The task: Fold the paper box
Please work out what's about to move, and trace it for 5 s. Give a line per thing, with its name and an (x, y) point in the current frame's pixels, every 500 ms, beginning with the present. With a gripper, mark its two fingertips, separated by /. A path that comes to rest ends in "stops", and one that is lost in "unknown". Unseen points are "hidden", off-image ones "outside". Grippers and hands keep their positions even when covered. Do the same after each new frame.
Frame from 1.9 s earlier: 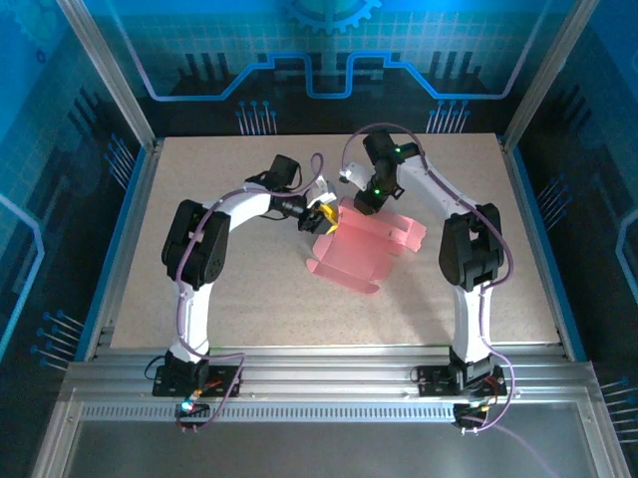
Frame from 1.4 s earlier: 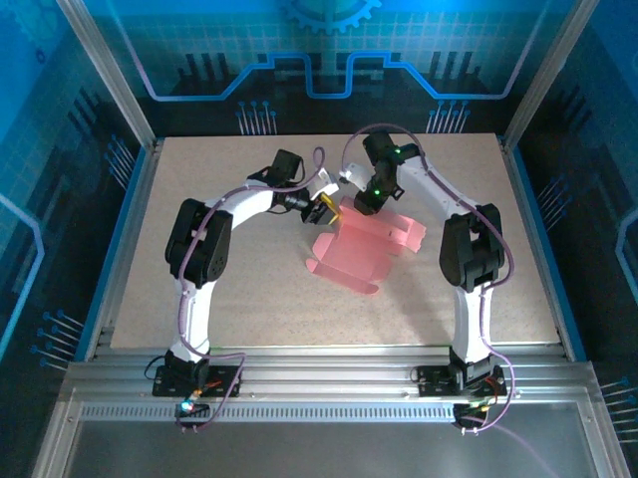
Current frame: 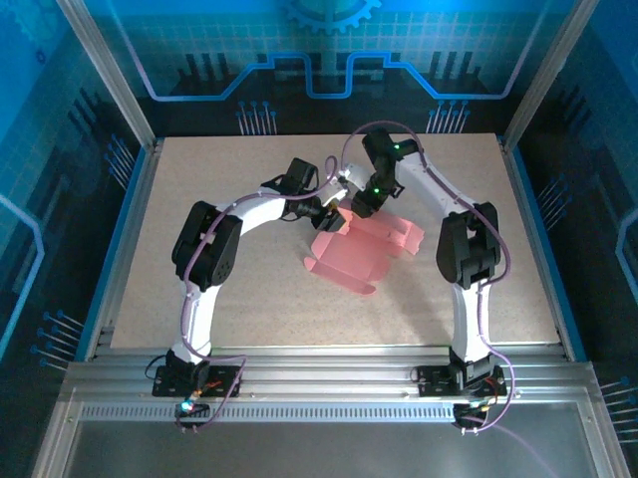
pink paper box: (361, 245) (360, 244) (350, 246) (344, 246) (341, 245) (344, 245) (343, 245) (345, 247) (344, 247) (338, 246) (337, 235)

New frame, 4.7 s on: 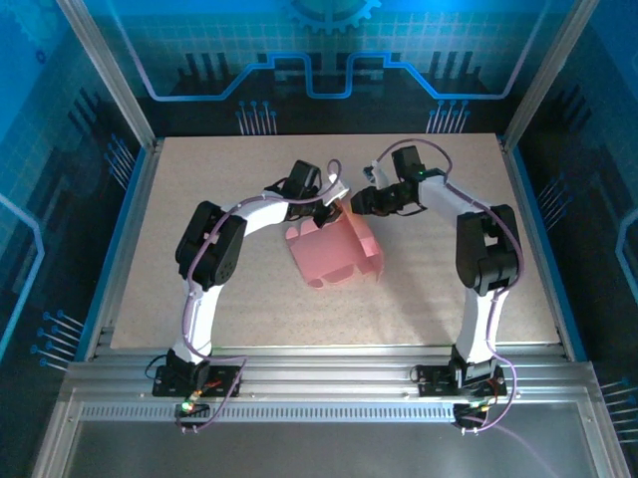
pink paper box: (336, 246) (338, 228) (340, 211) (342, 193) (340, 185) (338, 176) (335, 169) (335, 168) (343, 158) (354, 155) (358, 168)
robot's left gripper: (339, 213)/(340, 214) (339, 212)/(339, 213) (332, 206)/(333, 206) (313, 187)/(314, 186) (307, 177)/(308, 177) (306, 175)/(307, 174) (306, 173)/(307, 173) (303, 173)/(308, 168) (299, 189)/(310, 178) (287, 185)/(303, 184) (307, 174)/(322, 184)
robot's right gripper: (348, 211)/(356, 212) (346, 210)/(358, 210) (365, 209)/(382, 205) (375, 198)/(393, 198) (358, 191)/(376, 194) (358, 176)/(376, 178) (354, 182)/(358, 182) (354, 180)/(355, 180) (362, 173)/(362, 173) (375, 167)/(376, 167) (379, 181)/(380, 181)

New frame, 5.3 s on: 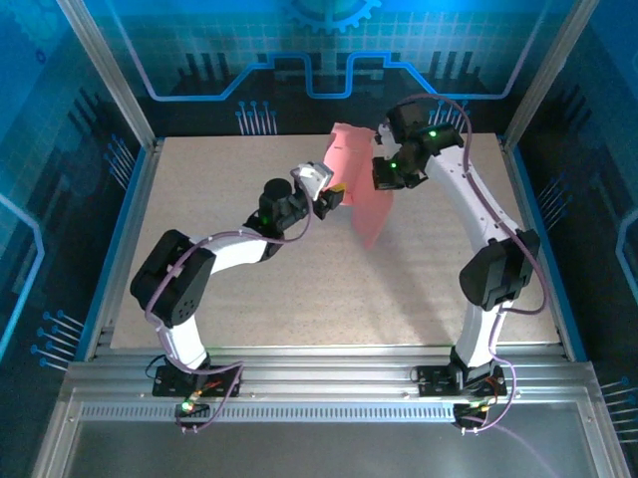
pink paper box: (359, 177) (358, 180) (363, 186) (360, 189) (352, 193) (351, 196) (350, 197) stops
robot's left gripper: (332, 174)/(342, 184) (332, 175)/(334, 176) (309, 183)/(332, 190) (306, 181)/(317, 170) (309, 190)/(319, 178) (304, 203)/(316, 191) (305, 199)/(314, 194) (306, 199)/(311, 196) (296, 198)/(316, 189) (290, 206)/(318, 211) (302, 205)/(324, 211)
robot's right gripper: (378, 186)/(379, 186) (374, 187)/(375, 187) (382, 192)/(382, 192) (379, 193)/(380, 193) (370, 197)/(371, 197) (369, 202)/(369, 202) (366, 203)/(366, 203) (364, 203)/(365, 203) (365, 203)/(366, 202) (367, 205)/(368, 205) (365, 209)/(366, 209)

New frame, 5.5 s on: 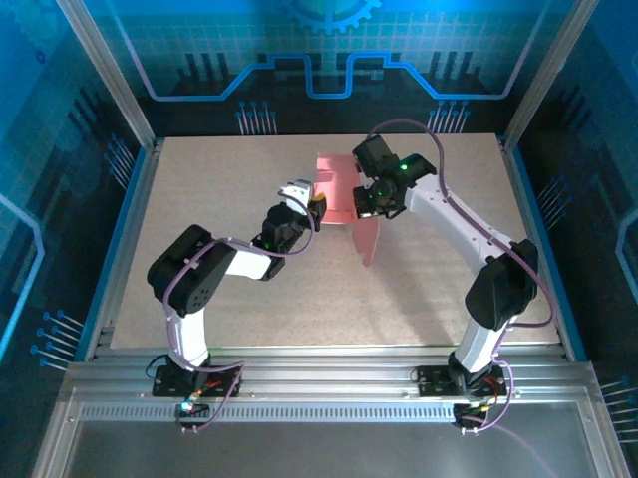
pink paper box: (349, 202) (347, 205) (339, 206) (340, 211) (342, 215) (343, 220) (345, 220) (348, 220) (350, 221) (353, 223) (355, 225)
robot's left gripper: (313, 192)/(321, 195) (315, 193)/(315, 193) (315, 196)/(316, 196) (318, 204)/(318, 204) stops
robot's right gripper: (368, 209)/(369, 208) (369, 211)/(370, 210) (351, 207)/(374, 202) (364, 198)/(382, 203) (356, 195)/(372, 202) (363, 200)/(378, 208) (359, 192)/(372, 200) (351, 191)/(365, 200) (353, 199)/(365, 207) (359, 206)/(363, 208) (357, 207)/(361, 209)

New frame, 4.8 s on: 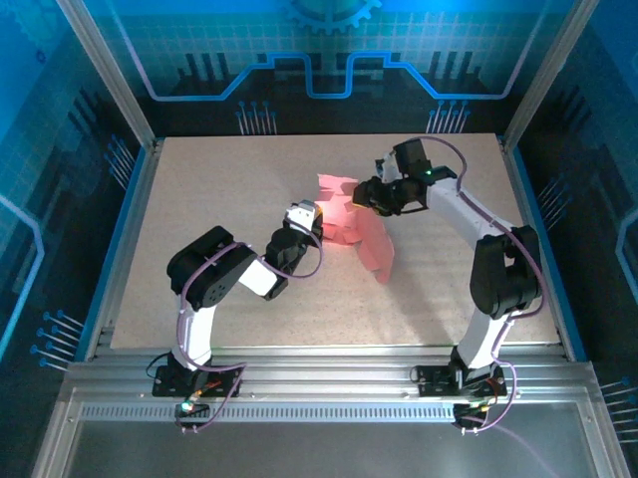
pink paper box: (355, 224) (355, 226) (359, 228) (358, 231) (356, 235) (355, 238) (362, 242) (368, 246) (371, 248) stops
robot's left gripper: (318, 209)/(318, 209) (318, 209)/(318, 209) (318, 214)/(318, 214) (322, 220)/(323, 220) (324, 223)/(324, 224) (327, 226)/(327, 226) (329, 233)/(329, 233) (332, 235)/(332, 235) stops
robot's right gripper: (353, 203)/(363, 208) (353, 205)/(364, 210) (360, 187)/(374, 191) (392, 211)/(403, 217) (376, 220)/(386, 224) (372, 223)/(380, 226) (373, 221)/(381, 225) (380, 218)/(389, 221) (392, 211)/(402, 214) (375, 171)/(386, 165) (357, 208)/(363, 197)

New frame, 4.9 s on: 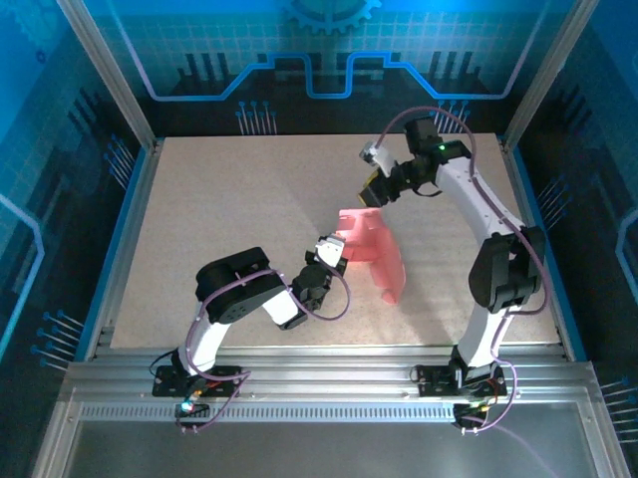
pink paper box: (371, 250) (374, 253) (380, 252) (382, 249) (379, 250) (362, 251) (366, 247) (361, 247) (357, 246) (354, 246) (360, 245)
robot's right gripper: (358, 199)/(364, 189) (360, 226)/(364, 215) (364, 226)/(367, 213) (399, 182)/(412, 176) (398, 232)/(409, 231) (379, 234)/(389, 233) (388, 228)/(399, 229) (383, 229)/(392, 231) (375, 229)/(384, 231) (371, 226)/(380, 229) (388, 221)/(398, 223)

